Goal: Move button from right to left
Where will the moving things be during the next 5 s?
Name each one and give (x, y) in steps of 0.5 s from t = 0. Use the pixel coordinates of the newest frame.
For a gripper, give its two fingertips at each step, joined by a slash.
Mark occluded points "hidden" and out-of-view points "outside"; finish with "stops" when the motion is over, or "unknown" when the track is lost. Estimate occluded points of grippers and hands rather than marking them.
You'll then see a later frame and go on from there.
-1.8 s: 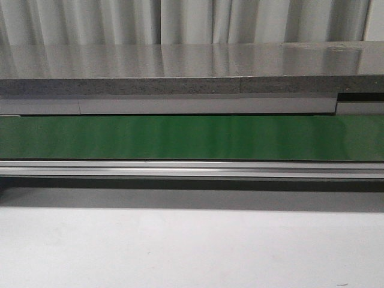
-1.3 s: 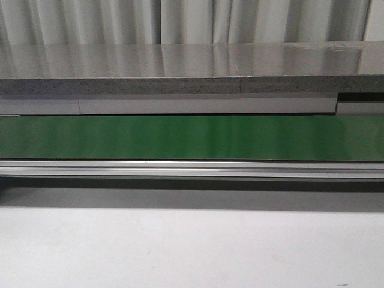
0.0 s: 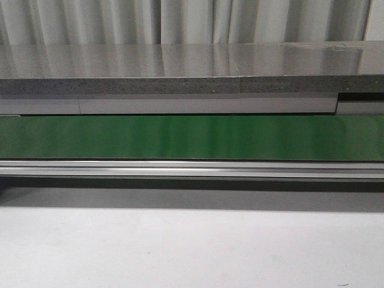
black push button with yellow cap: hidden hidden hidden hidden hidden hidden hidden hidden (381, 119) (369, 121) (349, 123)

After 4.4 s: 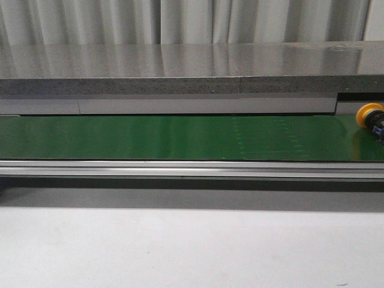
black push button with yellow cap: (373, 120) (353, 123) (333, 125) (305, 125) (278, 125) (251, 126) (224, 126) (199, 126) (173, 126) (147, 126) (120, 126)
black gripper: outside outside outside outside outside outside outside outside (10, 76)/(83, 75) (40, 90)/(113, 88) (54, 112)/(112, 111)

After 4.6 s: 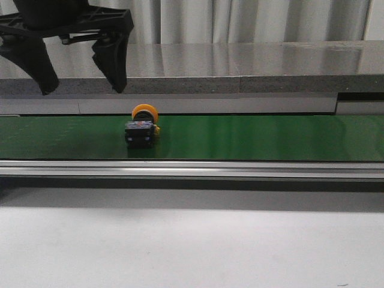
black push button with yellow cap: (142, 126) (114, 126) (86, 125) (61, 103) (23, 70) hidden hidden hidden hidden hidden hidden
black gripper: (48, 93)/(121, 92) (55, 116)/(110, 115) (62, 140)/(100, 139) (40, 117)/(73, 116) (2, 83)/(34, 82) outside outside outside outside outside outside

